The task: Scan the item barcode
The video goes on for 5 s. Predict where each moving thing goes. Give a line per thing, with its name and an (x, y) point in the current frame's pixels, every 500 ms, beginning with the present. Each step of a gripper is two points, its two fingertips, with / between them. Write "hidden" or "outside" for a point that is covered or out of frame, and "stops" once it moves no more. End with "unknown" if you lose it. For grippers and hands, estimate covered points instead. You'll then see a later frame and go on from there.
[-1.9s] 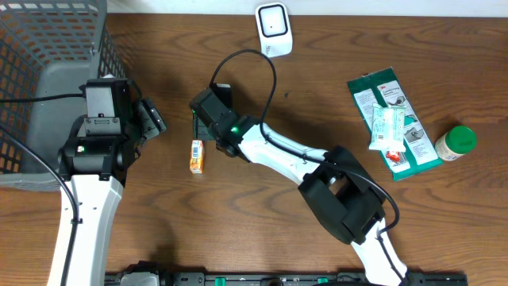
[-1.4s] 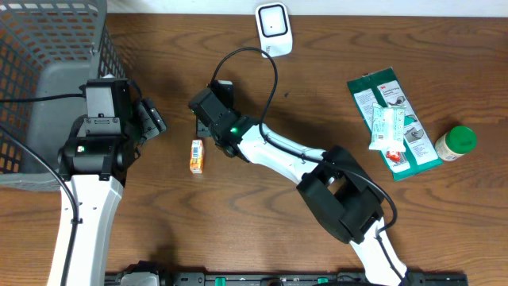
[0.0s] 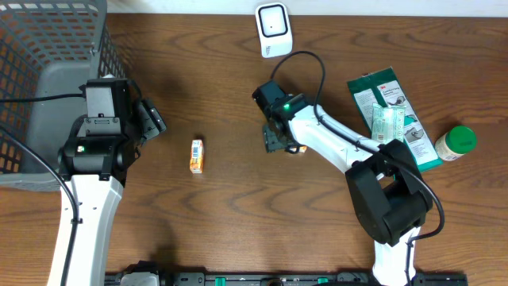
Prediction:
small orange tissue pack: (296, 140) (296, 140) (296, 140) (296, 140) (295, 141) (292, 134) hidden hidden (296, 25) (289, 9) (299, 12)
robot's right gripper: (274, 142)/(299, 139) (287, 131)/(321, 128) (318, 119)/(329, 122) (299, 136)/(308, 139) (298, 140)/(303, 141) (304, 134)/(304, 134) (297, 136)/(297, 136) (288, 125)/(288, 125) (305, 52)/(305, 52) (279, 1)/(279, 1) (294, 10)/(294, 10)

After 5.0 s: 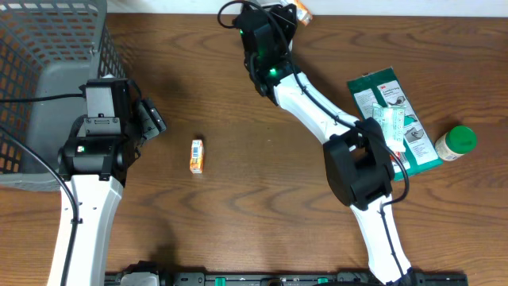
small orange tissue pack: (299, 12) (283, 17) (280, 29) (281, 26) (283, 25) (330, 65) (377, 105) (425, 145) (424, 141) stops
robot's right gripper: (294, 10)/(294, 10) (281, 18)/(281, 18) (279, 26)/(279, 26) (280, 22)/(280, 22) (280, 23)/(280, 23) (322, 61)/(322, 61) (392, 112)/(392, 112) (407, 133)/(431, 133) (371, 126)/(406, 131) (291, 105)/(323, 111) (203, 136)/(232, 134)

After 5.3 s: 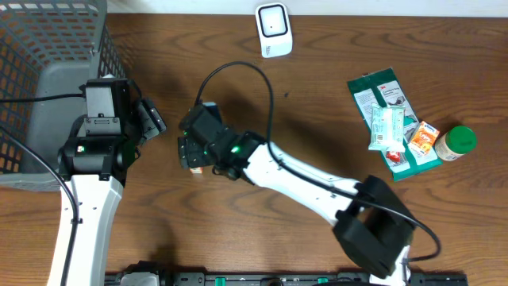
small orange tissue pack: (197, 156) (197, 156) (212, 152) (227, 147) (283, 135) (296, 146) (293, 153) (291, 153) (291, 153) (290, 153) (297, 145)
robot's right gripper: (182, 150)/(209, 146) (186, 153)/(207, 151) (196, 158)/(206, 157) (227, 143)/(234, 142) (292, 129)/(300, 127) (294, 140)/(304, 138) (270, 152)/(294, 148) (298, 124)/(318, 126) (291, 146)/(306, 147) (289, 150)/(299, 152) (301, 149)/(301, 149)

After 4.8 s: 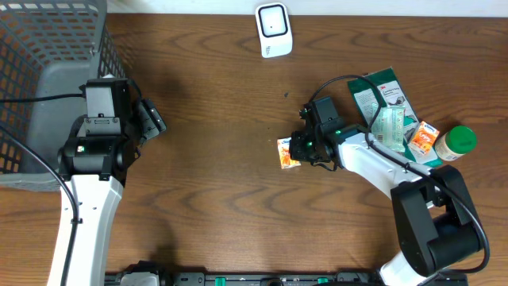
small orange tissue pack: (289, 153) (310, 133) (333, 111) (356, 88) hidden hidden (286, 30) (285, 31) (284, 26) (288, 27) (293, 29)
robot's right gripper: (292, 150)/(293, 151) (315, 131)/(315, 131) (342, 127)/(342, 127) (372, 98)/(372, 98) (331, 19)/(331, 19) (294, 8)/(294, 8) (284, 23)/(284, 23) (282, 27)/(282, 27) (282, 26)/(282, 26) (286, 26)/(286, 26) (293, 31)/(293, 31)

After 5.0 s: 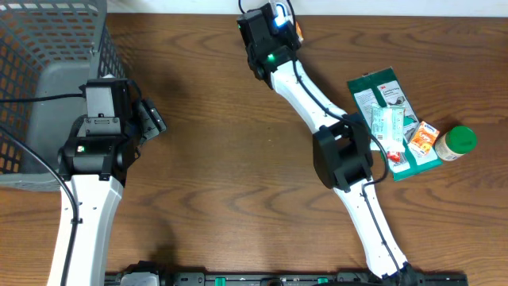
small orange tissue pack: (293, 29) (360, 70) (389, 90) (414, 114) (417, 122) (415, 122) (415, 122) (415, 122) (415, 120) (414, 115) (414, 115)
robot's right gripper: (293, 31)/(293, 31) (330, 35)/(330, 35) (404, 83)/(404, 83) (397, 115)/(425, 116) (382, 112)/(422, 114) (376, 110)/(414, 115) (376, 110)/(414, 115) (376, 110)/(414, 115) (377, 107)/(416, 111) (423, 72)/(478, 80) (465, 125)/outside

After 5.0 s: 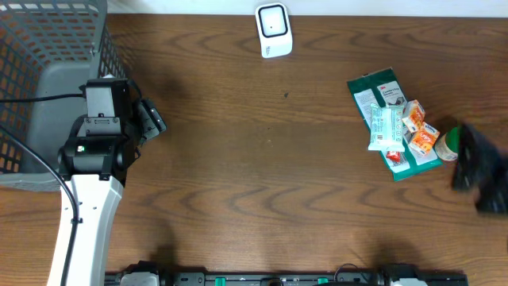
robot's left gripper: (118, 129)/(151, 112) (118, 129)/(151, 112) (118, 129)/(151, 112) (118, 129)/(151, 112) (118, 129)/(151, 112) (118, 129)/(151, 112) (118, 129)/(151, 112) (118, 129)/(151, 112) (117, 129)/(150, 111) (70, 151)/(110, 130) (58, 220)/(98, 200)
robot's right gripper: (465, 125)/outside (477, 236)/outside (424, 223)/(485, 227) (423, 167)/(483, 170) (398, 153)/(451, 152) (366, 162)/(410, 162) stops

